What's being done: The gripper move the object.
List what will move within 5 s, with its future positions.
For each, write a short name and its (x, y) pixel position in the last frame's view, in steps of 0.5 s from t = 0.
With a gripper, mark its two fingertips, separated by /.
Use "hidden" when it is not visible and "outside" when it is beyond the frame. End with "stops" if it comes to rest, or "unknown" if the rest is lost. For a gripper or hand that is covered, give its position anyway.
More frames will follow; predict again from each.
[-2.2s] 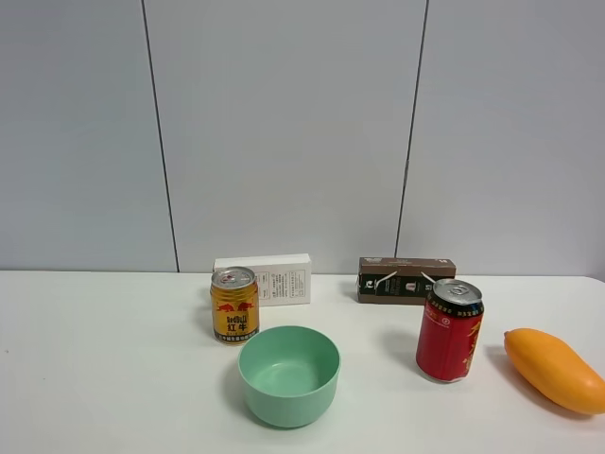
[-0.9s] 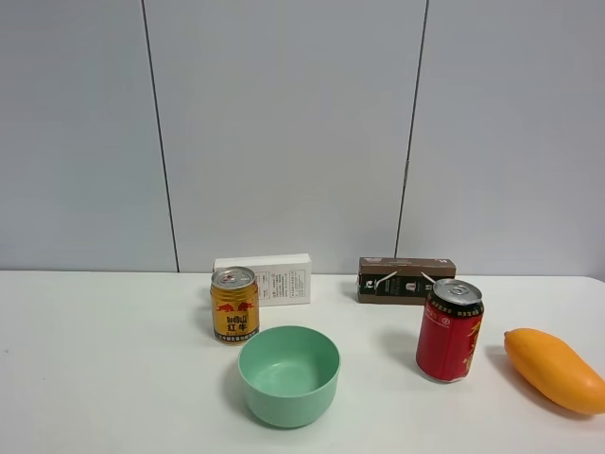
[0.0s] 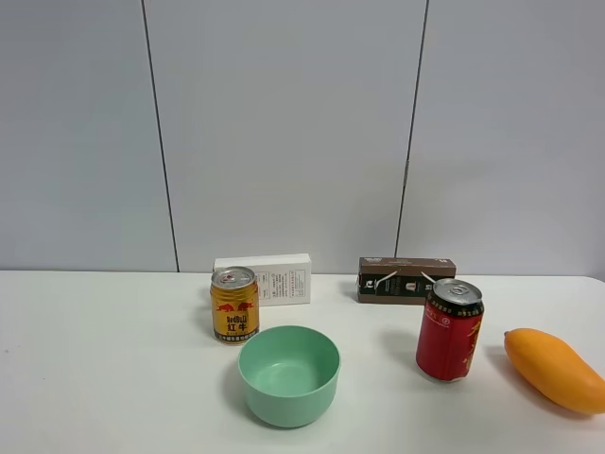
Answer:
orange mango: (558, 372) (558, 372) (558, 372) (558, 372) (558, 372) (558, 372) (558, 372) (563, 369) (575, 363) (603, 203) (466, 162)
black robot gripper: outside outside (581, 318)/(603, 305) (541, 338)/(603, 326) (516, 356)/(599, 346) (512, 370)/(598, 359) (509, 384)/(596, 371) (516, 388)/(598, 373) (538, 381)/(603, 361) (593, 239)/(603, 215) (441, 189)/(481, 167)

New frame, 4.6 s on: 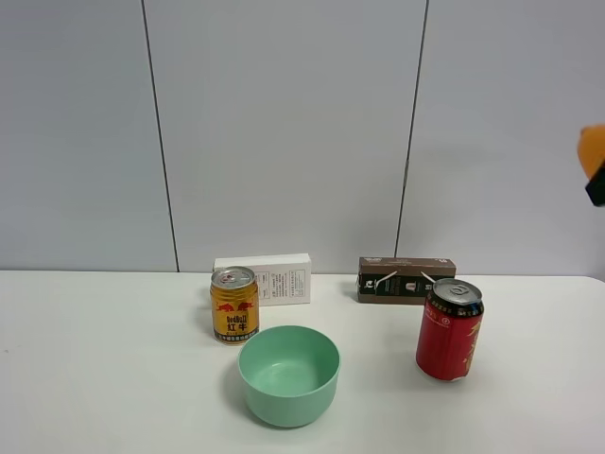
orange mango: (603, 166) (431, 161) (343, 219) (340, 254) (342, 292) (341, 304) (340, 308) (348, 321) (358, 330) stops
black robot gripper: (596, 205)/(603, 180) (403, 185)/(451, 164) (315, 240)/(364, 219) (314, 278)/(359, 256) (318, 316)/(359, 292) (317, 329)/(358, 304) (315, 332)/(358, 308) (316, 334)/(358, 310) (317, 308)/(360, 288) outside outside

